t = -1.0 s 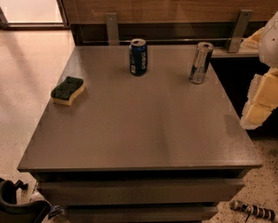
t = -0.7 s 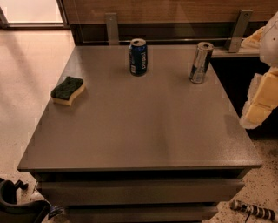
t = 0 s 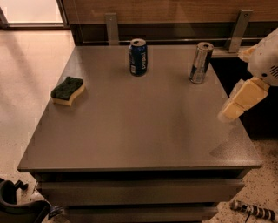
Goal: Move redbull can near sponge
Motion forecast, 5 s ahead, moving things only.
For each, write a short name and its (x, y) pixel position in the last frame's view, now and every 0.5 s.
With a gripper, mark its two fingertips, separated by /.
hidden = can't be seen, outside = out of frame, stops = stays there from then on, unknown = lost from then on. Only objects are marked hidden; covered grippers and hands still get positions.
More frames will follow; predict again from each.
robot gripper with yellow fingers: (222, 118)/(240, 56) (203, 111)/(234, 67) (204, 100)/(246, 67) (208, 89)/(257, 62) (206, 82)/(255, 56) (206, 81)/(252, 56) (200, 74)/(240, 52) (195, 67)/(230, 46) (192, 62)/(224, 42) (188, 62)/(208, 48) (191, 57)/(200, 51)

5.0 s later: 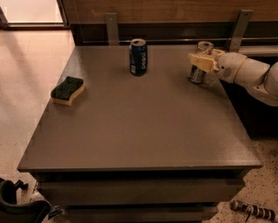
silver Red Bull can: (201, 62) (201, 60) (200, 57) (202, 51) (183, 49) (152, 53) (122, 56) (101, 63) (90, 73) (92, 78) (93, 78)
robot gripper with yellow fingers: (191, 57)/(200, 51) (191, 55)/(200, 47) (190, 52)/(199, 44) (191, 46)/(201, 38) (171, 43)/(181, 35) (138, 47)/(149, 38) (107, 51)/(118, 41) (87, 61)/(97, 48) (76, 74)/(86, 58) (79, 79)/(87, 63) (80, 79)/(88, 63)

